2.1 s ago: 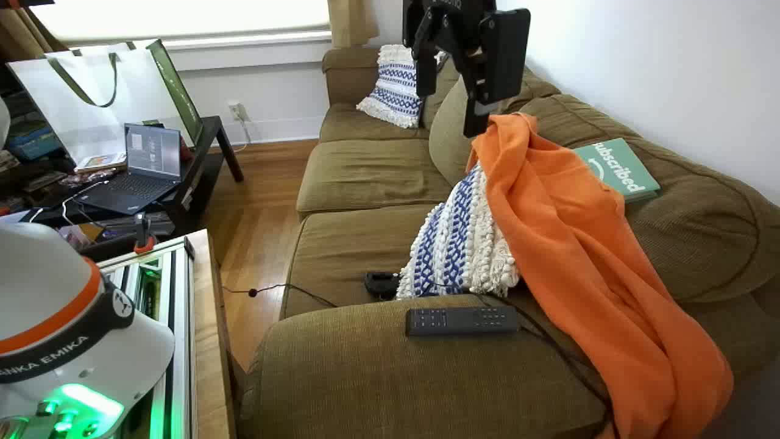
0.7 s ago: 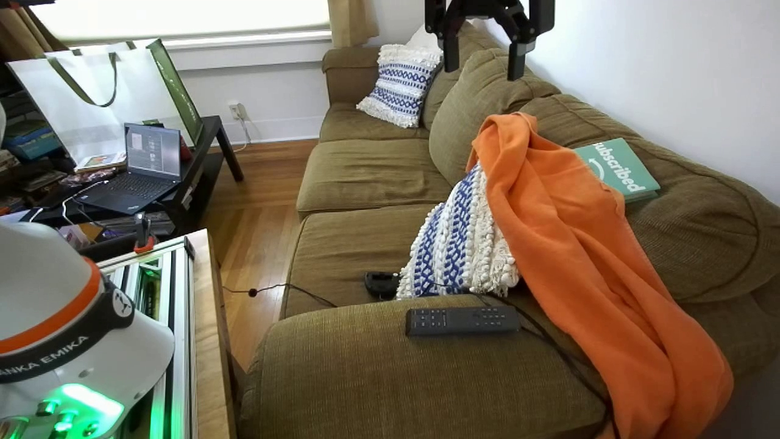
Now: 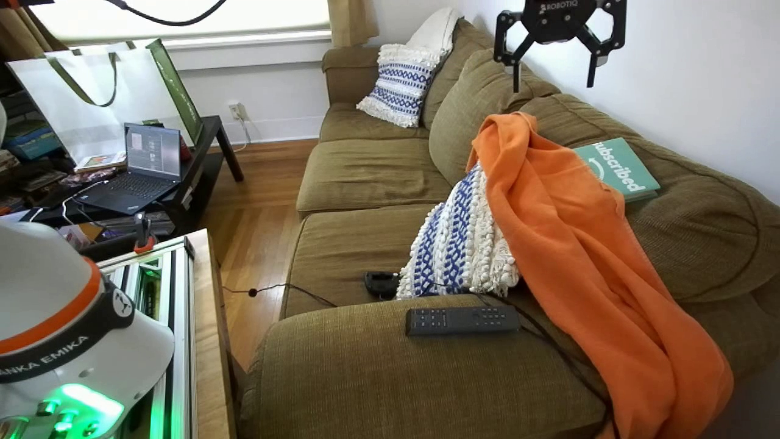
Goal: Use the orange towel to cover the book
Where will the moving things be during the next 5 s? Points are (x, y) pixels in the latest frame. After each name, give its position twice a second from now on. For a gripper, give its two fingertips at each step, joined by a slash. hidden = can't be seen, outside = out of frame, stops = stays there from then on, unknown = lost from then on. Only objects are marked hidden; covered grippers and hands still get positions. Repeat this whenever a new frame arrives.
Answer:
orange towel: (600, 268) (600, 268) (600, 268) (600, 268) (600, 268) (600, 268) (600, 268) (602, 267) (610, 260) (617, 253) (627, 243)
teal book: (604, 172) (604, 172) (604, 172) (604, 172) (604, 172) (604, 172) (604, 173) (601, 176) (582, 180) (563, 183) (550, 184)
gripper: (588, 86)/(521, 92) (607, 110)/(545, 115) (621, 129)/(560, 131) (624, 134)/(565, 140) (619, 160)/(566, 167) (632, 165)/(582, 178) (630, 177)/(583, 190) (627, 182)/(595, 191) (613, 187)/(609, 188) (642, 146)/(639, 148) (695, 95)/(691, 97)

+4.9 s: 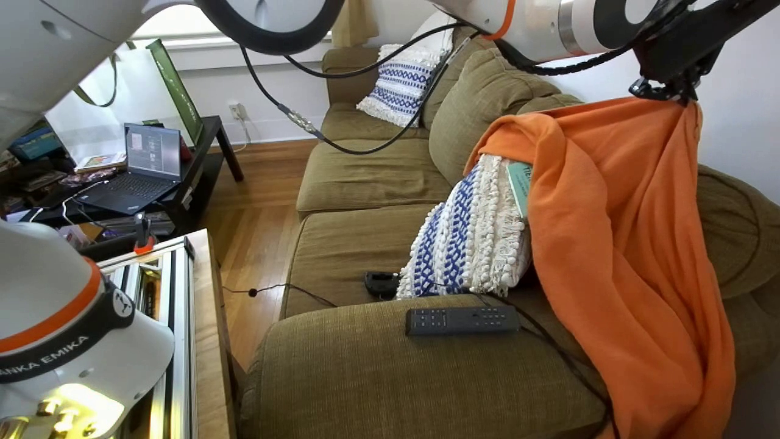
orange towel: (625, 245) (640, 233) (640, 238) (637, 248) (635, 255) (635, 256) (635, 256) (634, 256) (630, 256) (624, 256) (619, 258)
gripper: (690, 100)/(686, 102) (725, 68)/(721, 71) (717, 82)/(713, 85) (694, 103)/(690, 106) (686, 110)/(660, 129) (668, 101)/(614, 123) (625, 118)/(574, 124) (585, 149)/(551, 146) (553, 144)/(545, 143) (515, 142)/(509, 141) (500, 149)/(482, 144)

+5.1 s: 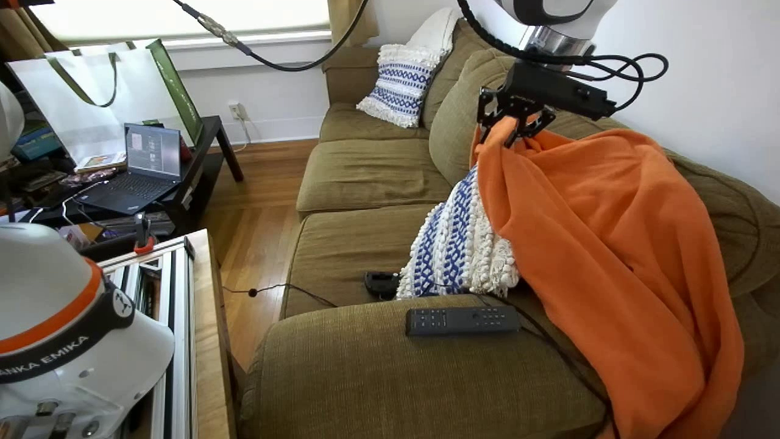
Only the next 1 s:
gripper: (504, 149)/(482, 143) (568, 128)/(520, 127) (595, 154)/(545, 151)

